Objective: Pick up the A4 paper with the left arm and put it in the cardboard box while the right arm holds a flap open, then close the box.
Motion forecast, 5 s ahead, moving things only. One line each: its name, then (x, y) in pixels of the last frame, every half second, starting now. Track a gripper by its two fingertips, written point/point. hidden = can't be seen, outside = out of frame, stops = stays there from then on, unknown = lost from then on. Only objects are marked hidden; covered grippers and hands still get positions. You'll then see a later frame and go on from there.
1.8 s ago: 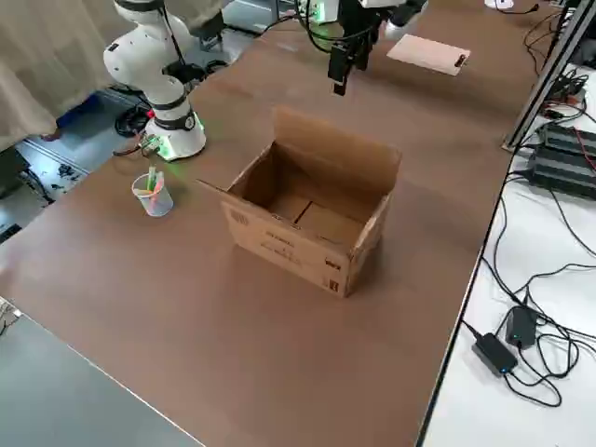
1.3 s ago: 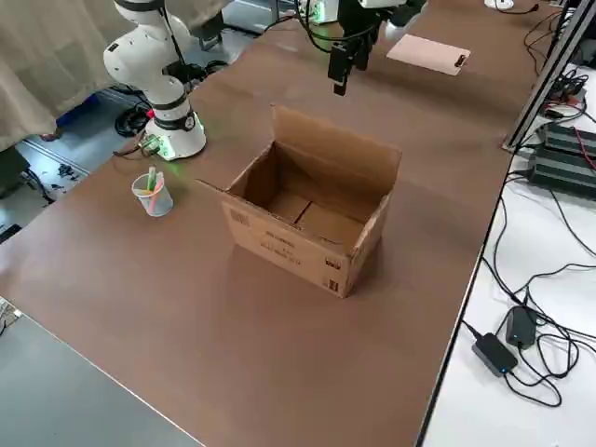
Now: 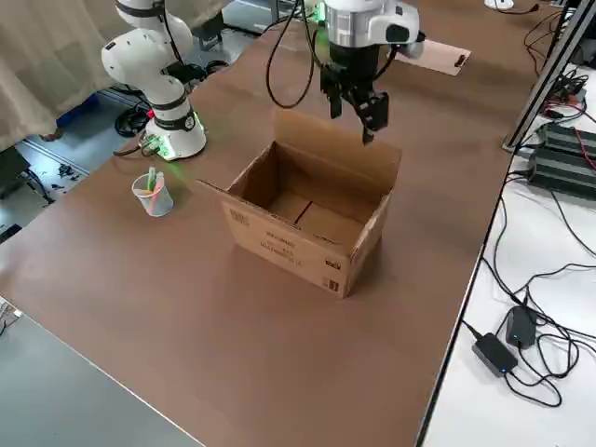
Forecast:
robot's left gripper: outside (483, 12)/(469, 4) (491, 27)/(470, 24) (482, 44)/(461, 39) (474, 54)/(454, 49) (469, 62)/(450, 56) (469, 63)/(451, 57) (468, 63)/(456, 59) (468, 63)/(456, 59) (469, 61)/(460, 58) (468, 60)/(462, 58)
robot's right gripper: (366, 140)/(337, 117) (372, 175)/(334, 159) (377, 223)/(339, 208) (374, 244)/(336, 231) (376, 251)/(338, 238) (378, 258)/(341, 244) (371, 267)/(336, 252) (371, 266)/(339, 253) (369, 262)/(350, 254) stops

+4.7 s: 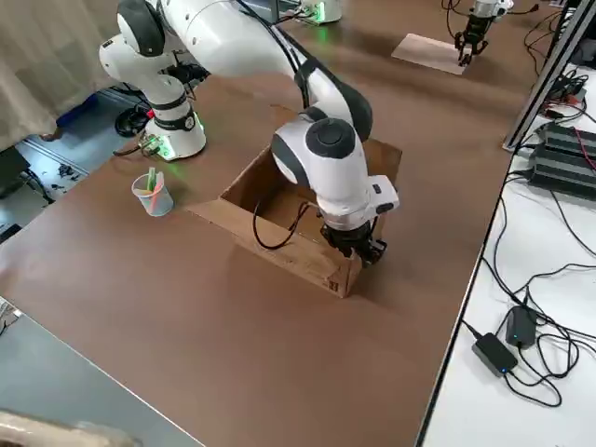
brown cardboard box: (308, 206) (309, 207) (310, 208) (312, 206) (318, 194) (324, 183) (338, 158) (356, 125) (370, 100) (382, 84) (388, 81)
white A4 paper: (432, 54) (432, 54) (431, 53) (432, 52) (435, 44) (439, 37) (442, 26) (444, 14) hidden hidden hidden
robot's left gripper: (469, 61)/(461, 58) (468, 60)/(462, 58) (468, 60)/(462, 58) (468, 60)/(462, 58) (474, 57)/(467, 55) (478, 44)/(471, 42) (483, 27)/(476, 26) (484, 12)/(477, 10) outside outside outside
robot's right gripper: (367, 263)/(350, 256) (362, 265)/(351, 260) (361, 267)/(355, 264) (359, 266)/(357, 265) (363, 258)/(361, 257) (377, 227)/(375, 227) (398, 182)/(396, 182) (406, 153)/(404, 152) (415, 121)/(413, 120) (419, 103)/(417, 103) (423, 108)/(422, 107)

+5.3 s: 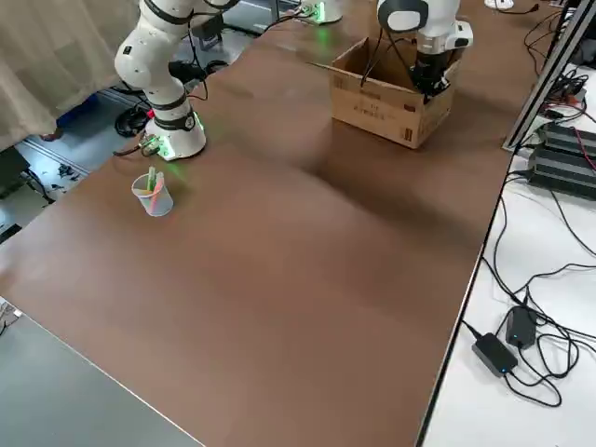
robot's right gripper: (426, 102)/(425, 101) (428, 100)/(427, 99) (430, 99)/(427, 98) (445, 95)/(430, 90) (451, 89)/(428, 78) (458, 72)/(436, 54) (411, 86)/(413, 59) (377, 78)/(391, 55) (345, 80)/(370, 59) (338, 85)/(367, 65) (336, 87)/(365, 68)

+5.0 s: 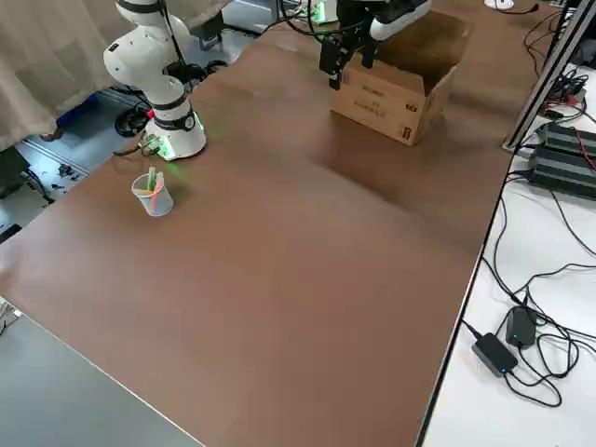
white A4 paper: hidden hidden (412, 20) (411, 24) (410, 31) (410, 39) (410, 38) (410, 37) (411, 32) (412, 27) (413, 21)
robot's left gripper: outside (446, 10)/(436, 10) (447, 17)/(437, 17) (446, 26)/(436, 26) (447, 28)/(437, 28) (445, 38)/(436, 38) (446, 39)/(436, 39) (445, 34)/(435, 34) (446, 25)/(437, 26) (447, 24)/(437, 25) (447, 16)/(438, 17)

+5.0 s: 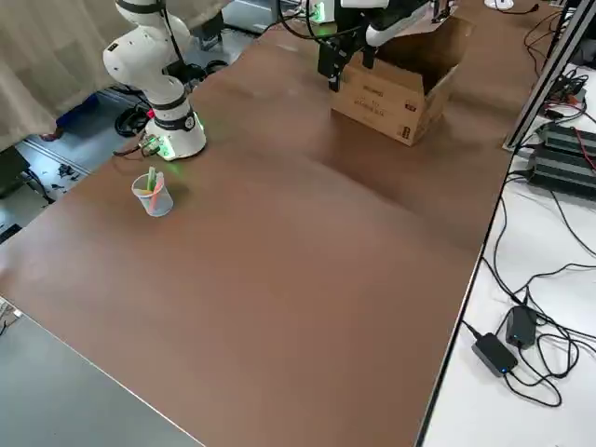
white A4 paper: (413, 21) (418, 20) (418, 26) (416, 34) (413, 39) (411, 44) (408, 48) (406, 51) (403, 55) (400, 59) (399, 62)
robot's left gripper: (447, 16)/(438, 17) (453, 14)/(443, 15) (455, 21)/(446, 22) (453, 26)/(443, 27) (449, 33)/(439, 34) (444, 40)/(435, 40) (440, 46)/(431, 47) (439, 51)/(430, 51) (436, 58)/(427, 58) (434, 61)/(426, 61) (432, 65)/(424, 64)

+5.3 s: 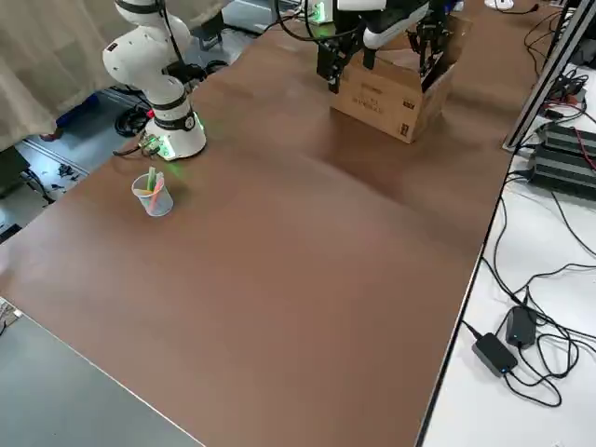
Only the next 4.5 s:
brown cardboard box: (393, 75) (393, 75) (393, 75) (393, 75) (393, 75) (393, 75) (393, 75) (393, 80) (393, 84) (393, 87)
robot's left gripper: (432, 67)/(424, 66) (436, 68)/(420, 67) (446, 53)/(421, 53) (459, 11)/(436, 9) outside (452, 11)/(451, 10) (440, 22)/(440, 22) (427, 34)/(427, 34) (422, 56)/(422, 56) (420, 63)/(420, 63)
robot's right gripper: (335, 91)/(367, 69) (335, 91)/(367, 69) (335, 91)/(367, 69) (336, 90)/(367, 68) (338, 89)/(368, 67) (338, 110)/(365, 89) (322, 112)/(347, 92) (319, 93)/(342, 73) (325, 83)/(346, 62) (332, 77)/(349, 58)

